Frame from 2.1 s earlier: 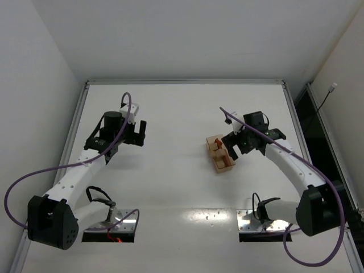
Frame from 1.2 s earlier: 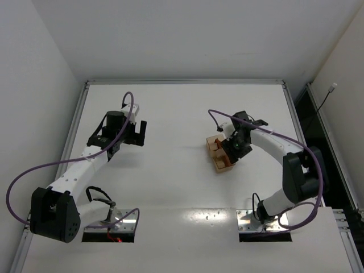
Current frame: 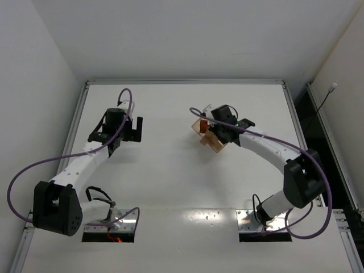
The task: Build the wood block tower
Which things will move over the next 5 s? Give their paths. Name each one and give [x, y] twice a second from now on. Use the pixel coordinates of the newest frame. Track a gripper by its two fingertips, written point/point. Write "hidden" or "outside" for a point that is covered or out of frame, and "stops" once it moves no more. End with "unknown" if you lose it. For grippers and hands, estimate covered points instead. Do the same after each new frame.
translucent amber plastic box: [209, 135] [209, 131] [200, 133] [194, 141] [190, 140] [187, 138] [185, 138] [192, 127] [202, 108] [243, 106] [265, 102]
light wood cube: [209, 134] hidden hidden hidden hidden hidden hidden hidden [204, 176] stops
light wood cube: [204, 140] hidden hidden hidden hidden [172, 143] hidden [175, 163] stops
long light wood plank: [214, 143] hidden hidden hidden hidden hidden hidden [191, 178] stops
red-brown triangular block: hidden hidden hidden [182, 143] [180, 144] [177, 145] [164, 167] [164, 164] stops
red-brown arch block: [204, 126] [199, 130] [190, 135] [185, 145] [181, 147] [177, 147] hidden [166, 180] stops
robot's left gripper: [120, 131]/[139, 134] [106, 131]/[126, 129] [105, 131]/[124, 129] [103, 132]/[123, 129] [105, 129]/[124, 126] [104, 128]/[123, 126] [105, 127]/[124, 125] [107, 127]/[126, 125] [109, 126]/[128, 124] [113, 127]/[131, 125] [116, 127]/[133, 127]
robot's right gripper: [223, 136]/[223, 136] [219, 135]/[219, 135] [205, 140]/[205, 140] [202, 139]/[202, 139] [196, 140]/[196, 140] [193, 135]/[193, 135] [193, 134]/[193, 134] [211, 123]/[211, 123] [218, 105]/[218, 105] [253, 114]/[253, 114] [274, 109]/[274, 109]

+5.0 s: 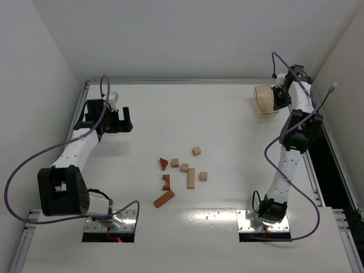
translucent amber plastic box: [266, 102] [264, 105] [266, 110] stops
light wood cube: [196, 151] [196, 151] [196, 151] [196, 151] [196, 151] hidden hidden hidden hidden hidden [179, 137]
robot's left gripper: [116, 127]/[133, 127] [117, 128]/[134, 128] [120, 128]/[137, 128] [144, 132]/[159, 140] [175, 139]/[184, 155] [189, 142]/[196, 157] [195, 143]/[200, 158] [196, 150]/[198, 154] [176, 140]/[179, 142] [176, 144]/[180, 144] [177, 140]/[187, 140]
robot's right gripper: [274, 109]/[274, 109] [274, 113]/[279, 112] [271, 113]/[282, 112] [234, 131]/[245, 121] [237, 148]/[251, 138] [246, 147]/[263, 140] [250, 147]/[266, 143] [250, 148]/[265, 144] [245, 146]/[259, 144] [240, 147]/[253, 145] [236, 148]/[249, 146]

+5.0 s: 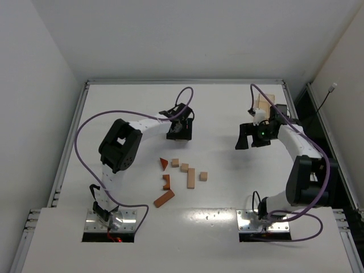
light wood cube: [204, 176] [204, 176] [204, 176] [204, 176] [204, 176] hidden hidden hidden [192, 143] [193, 141] [192, 140]
robot's left gripper: [177, 140]/[188, 140] [165, 129]/[183, 129] [132, 112]/[151, 111] [127, 121]/[144, 118] [126, 122]/[144, 118] [127, 123]/[144, 120] [125, 122]/[143, 119] [127, 122]/[145, 119] stops
robot's right gripper: [236, 148]/[249, 146] [227, 152]/[241, 145] [220, 171]/[225, 157] [208, 178]/[209, 161] [205, 184]/[205, 167] [204, 181]/[205, 172] [200, 173]/[201, 169] [188, 149]/[192, 146] [192, 140]/[196, 140] [190, 143]/[193, 143] [189, 142]/[193, 142]

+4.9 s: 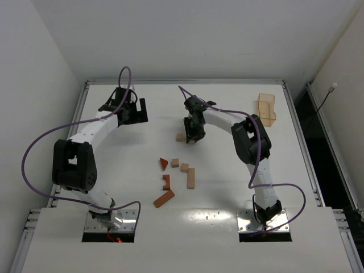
robot's left gripper: [128, 123]/[147, 120] [128, 123]/[147, 121] [128, 124]/[146, 121] [128, 124]/[146, 122] [128, 124]/[147, 121] [129, 124]/[147, 121] [129, 125]/[147, 122] [131, 125]/[149, 123] [132, 121]/[150, 120] [167, 151]/[177, 166] [182, 174]/[181, 193]
robot's right gripper: [189, 142]/[192, 142] [188, 140]/[192, 140] [188, 140]/[192, 140] [188, 141]/[192, 140] [189, 141]/[193, 141] [187, 141]/[194, 141] [185, 141]/[195, 140] [189, 140]/[198, 139] [187, 126]/[197, 125] [235, 114]/[251, 110] [249, 128]/[266, 125]

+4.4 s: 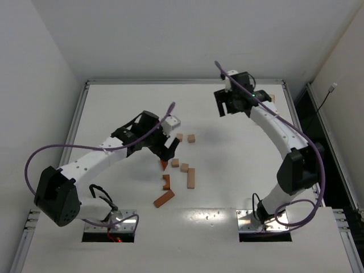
long light wood plank: [191, 178] [191, 178] [191, 178] [191, 178] [191, 178] [191, 178] [191, 178] hidden hidden [215, 164] [204, 140]
robot's left gripper: [162, 144]/[174, 157] [180, 174]/[181, 194] [182, 170]/[173, 189] [196, 154]/[179, 165] [192, 171]/[180, 176] [197, 173]/[185, 177] [195, 178]/[183, 181] [197, 178]/[187, 181] [196, 179]/[192, 180] [218, 163]/[215, 166] [205, 136]/[204, 140]
robot's right gripper: [221, 111]/[235, 107] [249, 128]/[266, 125] [249, 128]/[265, 126] [252, 128]/[268, 126] [253, 130]/[269, 129] [254, 131]/[270, 131] [256, 131]/[272, 131] [257, 131]/[273, 132] [257, 133]/[272, 134] [255, 132]/[270, 134] [254, 133]/[269, 134]

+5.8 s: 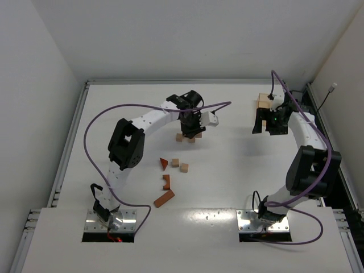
robot's left gripper: [192, 134]/[192, 138] [187, 130]/[188, 133] [186, 131]/[187, 135] [186, 132]/[187, 135] [185, 134]/[186, 138] [185, 136]/[185, 139] [185, 136]/[186, 141] [185, 135]/[186, 145] [187, 115]/[189, 132] [176, 90]/[185, 111] [123, 112]/[141, 117]
robot's right gripper: [253, 132]/[268, 133] [253, 132]/[268, 133] [253, 132]/[269, 133] [253, 132]/[270, 133] [253, 132]/[270, 133] [253, 132]/[270, 133] [252, 132]/[270, 134] [252, 132]/[270, 134] [252, 132]/[269, 134] [240, 134]/[256, 132] [197, 162]/[204, 147]

